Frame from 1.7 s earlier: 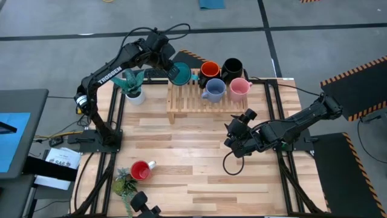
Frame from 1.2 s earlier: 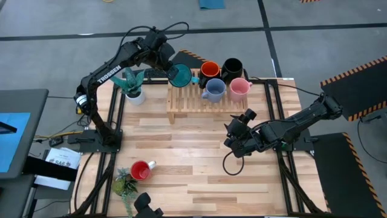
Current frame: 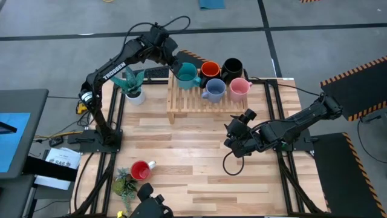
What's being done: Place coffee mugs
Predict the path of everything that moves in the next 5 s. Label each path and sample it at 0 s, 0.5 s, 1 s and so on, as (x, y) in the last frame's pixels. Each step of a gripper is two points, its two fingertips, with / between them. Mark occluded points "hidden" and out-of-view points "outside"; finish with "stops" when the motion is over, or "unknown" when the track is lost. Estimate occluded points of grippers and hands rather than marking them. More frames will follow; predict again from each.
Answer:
robot's left gripper: (177, 59)/(180, 62) (176, 58)/(179, 61) (167, 102)/(167, 106) (160, 125)/(159, 130) (161, 124)/(160, 129) (161, 124)/(161, 129) (161, 124)/(161, 130) (161, 133)/(160, 138) (154, 149)/(152, 154) (151, 160)/(148, 168) (146, 160)/(143, 168)

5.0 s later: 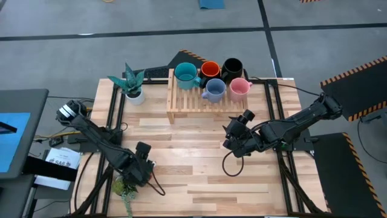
red mug with white handle: (141, 170) (141, 170) (146, 153) (166, 125) (182, 104) (186, 100) (187, 100) (188, 99) stops
robot's left gripper: (146, 160)/(143, 168) (146, 158)/(144, 162) (148, 145)/(148, 145) (167, 109)/(167, 109) (185, 91)/(185, 91) (187, 91)/(187, 91) (189, 90)/(188, 92) (194, 84)/(191, 91) (189, 71)/(187, 79) (168, 84)/(168, 86) (159, 110)/(159, 110)

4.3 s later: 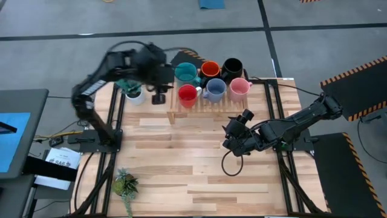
robot's left gripper: (173, 80)/(173, 87) (160, 99)/(160, 99) (160, 124)/(160, 124) (155, 129)/(155, 129) (150, 131)/(150, 131) (150, 132)/(150, 132) (150, 135)/(150, 135) stops
robot's right gripper: (222, 125)/(228, 117) (222, 125)/(228, 116) (222, 125)/(228, 116) (222, 125)/(228, 117) (222, 125)/(228, 117) (223, 126)/(229, 117) (230, 127)/(235, 118) (236, 125)/(239, 119) (237, 128)/(237, 128) (243, 128)/(243, 128) (244, 135)/(244, 134)

